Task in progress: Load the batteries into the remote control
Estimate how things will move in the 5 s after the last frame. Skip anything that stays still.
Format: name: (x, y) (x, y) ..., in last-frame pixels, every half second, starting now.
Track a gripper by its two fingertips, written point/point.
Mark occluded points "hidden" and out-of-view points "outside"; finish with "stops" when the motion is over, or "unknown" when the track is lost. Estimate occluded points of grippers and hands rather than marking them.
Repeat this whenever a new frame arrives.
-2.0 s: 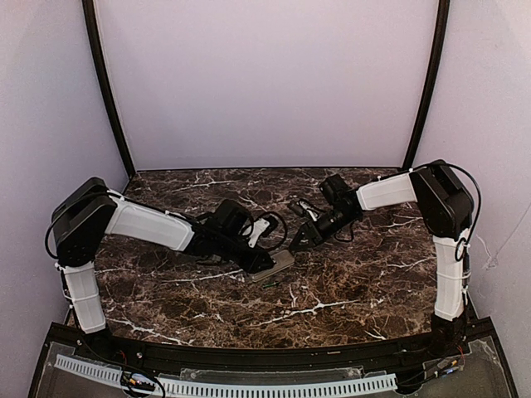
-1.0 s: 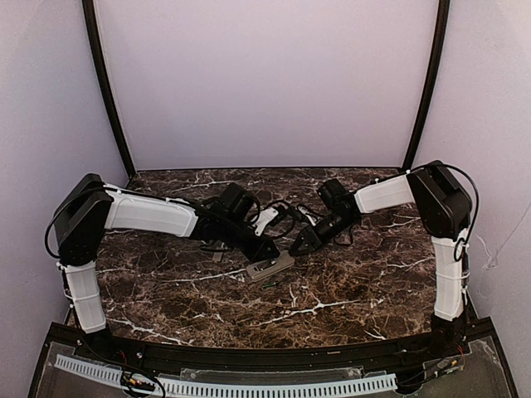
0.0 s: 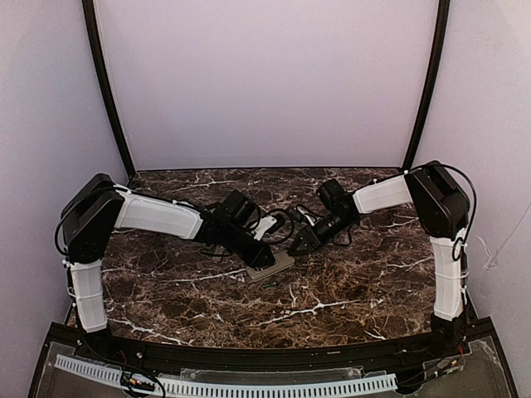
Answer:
robot's left gripper: (271, 261)/(273, 262) (273, 260)/(275, 262) (272, 262)/(275, 264) (272, 263)/(273, 263) (270, 264)/(271, 265) (268, 266)/(269, 266) (268, 267)/(269, 267) (265, 265)/(268, 268) (259, 265)/(265, 271) (256, 249)/(265, 257) (234, 268)/(243, 274)
robot's right gripper: (289, 254)/(293, 253) (289, 254)/(293, 253) (289, 254)/(293, 253) (289, 254)/(293, 253) (289, 254)/(293, 253) (289, 254)/(293, 253) (289, 254)/(293, 253) (289, 254)/(293, 253) (289, 254)/(293, 253) (290, 249)/(295, 247) (277, 248)/(280, 247)

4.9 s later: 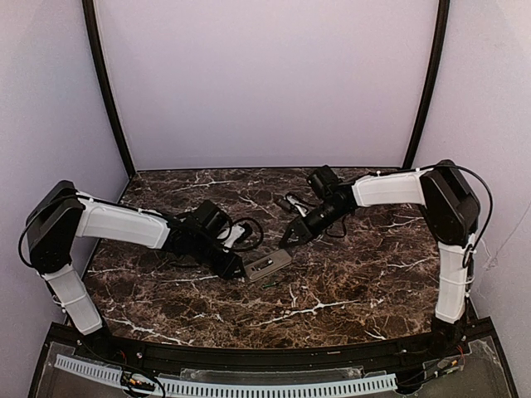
robot's left gripper: (234, 267)/(244, 273) (238, 268)/(247, 272) (241, 270)/(249, 273) (242, 269)/(250, 272) (243, 269)/(251, 272) (242, 271)/(250, 273) (242, 272)/(251, 274) (243, 271)/(251, 274) (247, 245)/(255, 250) (260, 251)/(266, 257) (264, 256)/(268, 262)
robot's right gripper: (280, 246)/(284, 245) (273, 254)/(276, 252) (271, 260)/(274, 259) (269, 259)/(271, 258) (269, 260)/(271, 259) (269, 259)/(272, 258) (270, 260)/(273, 259) (269, 259)/(273, 257) (280, 248)/(285, 247) (295, 237)/(300, 236) (295, 236)/(299, 236)

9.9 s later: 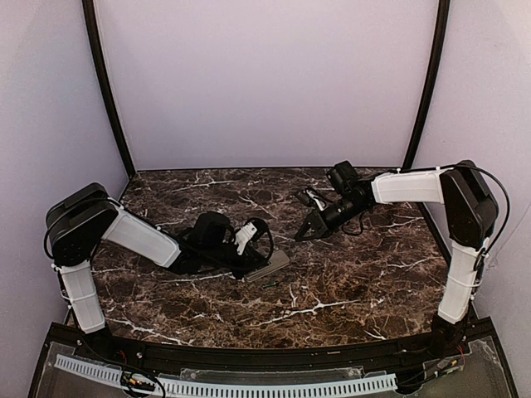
robot's left gripper: (265, 261)/(266, 262) (262, 264)/(265, 268) (259, 252)/(267, 260) (249, 241)/(257, 248) (244, 253)/(252, 259) (241, 262)/(248, 267) (240, 267)/(248, 273) (241, 266)/(248, 272) (243, 266)/(251, 272) (246, 273)/(254, 279) (247, 272)/(255, 279)
robot's right gripper: (297, 239)/(300, 239) (297, 239)/(300, 239) (295, 241)/(298, 241) (287, 256)/(290, 256) (288, 271)/(293, 270) (282, 261)/(287, 261) (280, 256)/(284, 255) (273, 246)/(277, 244) (270, 252)/(274, 249) (268, 256)/(271, 254) (267, 260)/(270, 259)

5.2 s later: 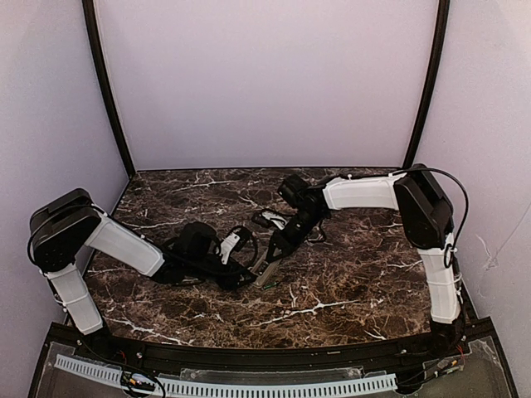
black battery: (263, 267) (263, 267) (263, 267) (263, 267) (263, 267) (263, 267) hidden hidden (235, 233) stops
robot's left gripper: (248, 272)/(255, 279) (249, 272)/(257, 278) (249, 273)/(257, 279) (250, 272)/(257, 279) (250, 271)/(258, 278) (250, 271)/(258, 277) (250, 271)/(258, 277) (251, 270)/(259, 277) (241, 237)/(253, 244) (224, 215)/(236, 222) (236, 228)/(244, 235)
robot's right gripper: (268, 261)/(270, 260) (267, 261)/(268, 260) (267, 261)/(267, 261) (266, 263)/(266, 262) (265, 263)/(266, 262) (267, 264)/(268, 263) (266, 266)/(269, 263) (267, 261)/(272, 256) (290, 236)/(299, 233) (303, 211)/(318, 206) (305, 211)/(317, 207)

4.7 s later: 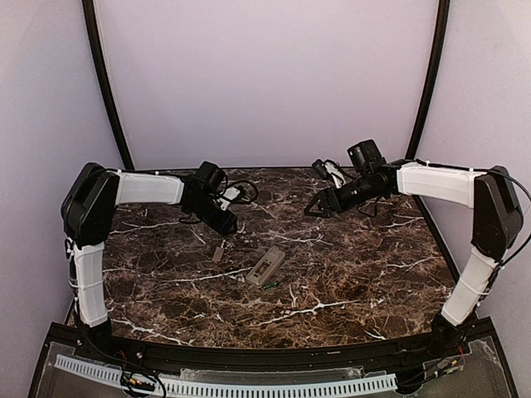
black battery: (235, 233) (235, 234) (237, 238) (248, 223) (256, 196) (262, 193) (263, 195) (264, 195) (267, 231) hidden hidden
robot's left gripper: (226, 224)/(237, 231) (240, 230)/(246, 236) (242, 235)/(244, 236) (244, 221)/(246, 221) (257, 184)/(258, 184) (262, 185)/(263, 185) (263, 186)/(264, 186) (264, 186)/(264, 185) (210, 172)/(222, 172) (178, 197)/(199, 198) (179, 204)/(200, 205)
robot's right gripper: (305, 212)/(319, 208) (306, 210)/(316, 207) (310, 218)/(319, 215) (305, 220)/(311, 218) (276, 202)/(278, 200) (268, 197)/(268, 195) (263, 198)/(263, 196) (262, 199)/(262, 199) (268, 239)/(269, 238) (275, 313)/(275, 311) (277, 312)/(279, 296)

